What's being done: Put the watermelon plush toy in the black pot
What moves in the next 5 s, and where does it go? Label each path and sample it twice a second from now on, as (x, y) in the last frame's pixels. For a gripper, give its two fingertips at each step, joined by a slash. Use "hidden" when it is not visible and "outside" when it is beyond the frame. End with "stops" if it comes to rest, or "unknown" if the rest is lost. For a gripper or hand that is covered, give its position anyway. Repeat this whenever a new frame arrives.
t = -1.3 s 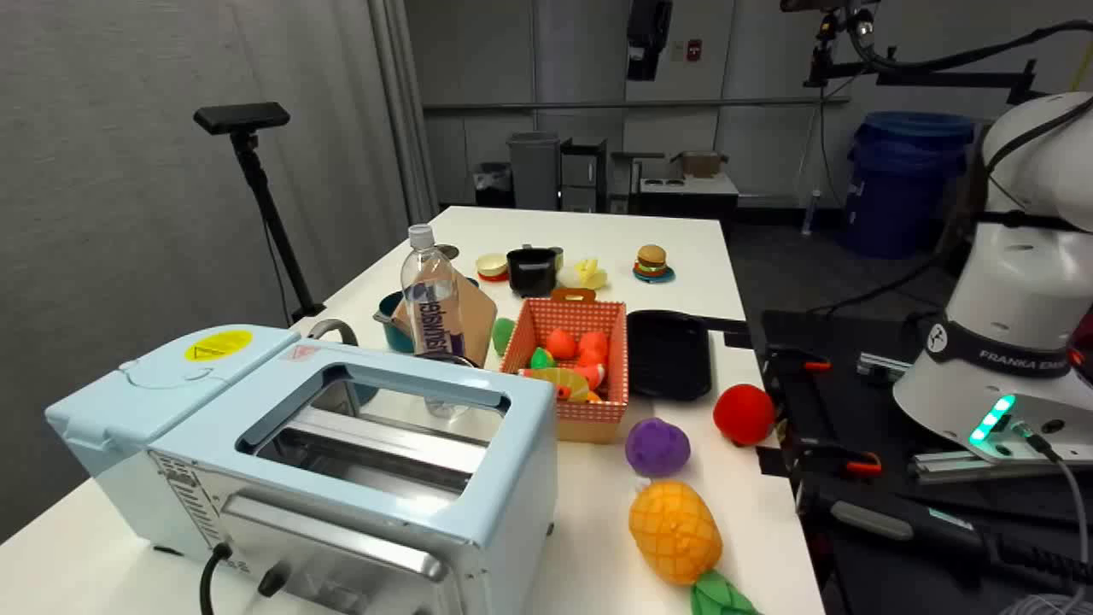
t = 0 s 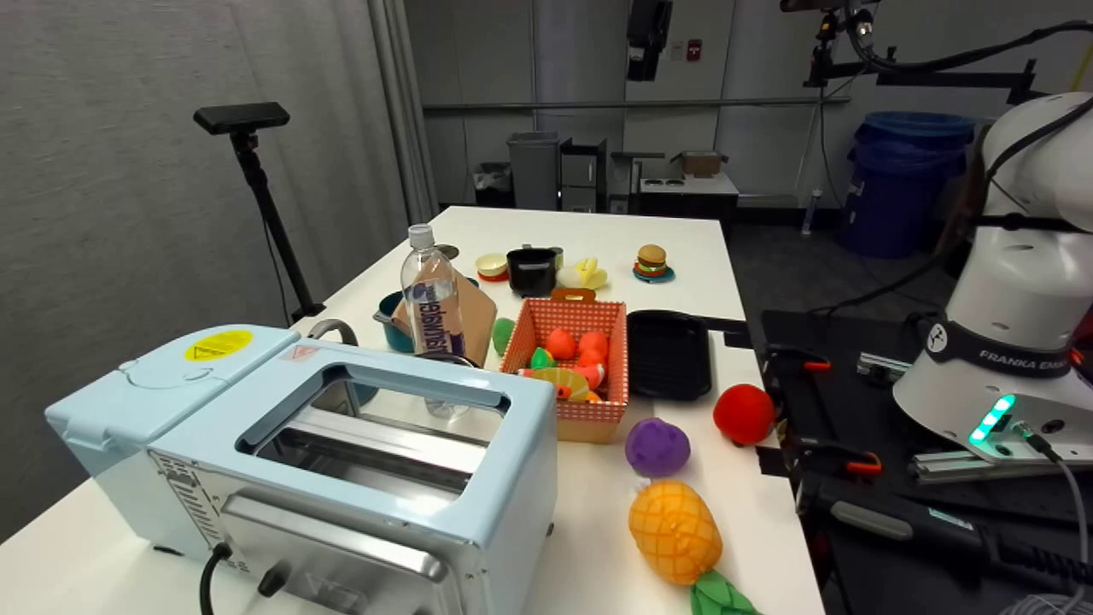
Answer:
gripper: (647, 78)/(636, 80) (647, 78)/(636, 80) (647, 78)/(636, 80) (648, 81)/(637, 83) (668, 86)/(662, 90) (653, 129)/(655, 140) (620, 210)/(626, 228) (615, 246)/(627, 265) (595, 279)/(614, 298) (567, 295)/(586, 317) (594, 324)/(612, 344)

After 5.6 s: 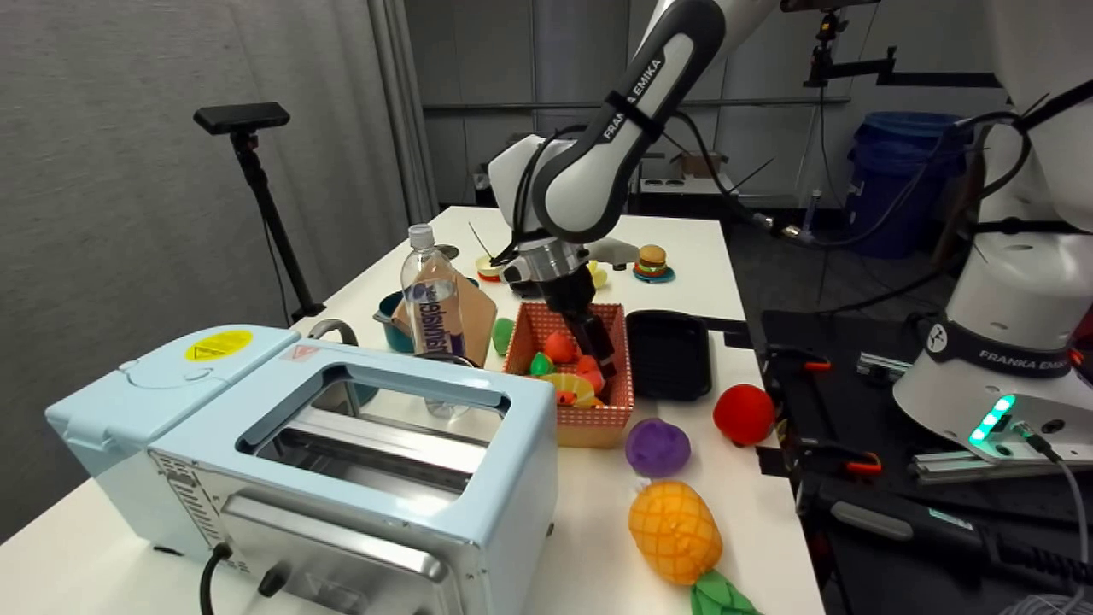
watermelon slice plush toy: (574, 388) (578, 388) (579, 388) (564, 374) (546, 350) (523, 294) (511, 224) (522, 177) (528, 191) (527, 211) (527, 231)
red checkered basket: (570, 372) (570, 372) (570, 372) (560, 366) (552, 350) stops
yellow fruit slice toy: (564, 389) (564, 389) (564, 389) (551, 381) (548, 364) stops
gripper: (590, 351)/(610, 373) (573, 369)/(596, 391) (573, 370)/(593, 393) (566, 367)/(576, 383) (556, 355)/(558, 358) (531, 309)/(532, 312) (524, 235)/(524, 238) (539, 181)/(538, 184) (541, 202)/(540, 205) (536, 231)/(530, 238) (541, 221)/(527, 238)

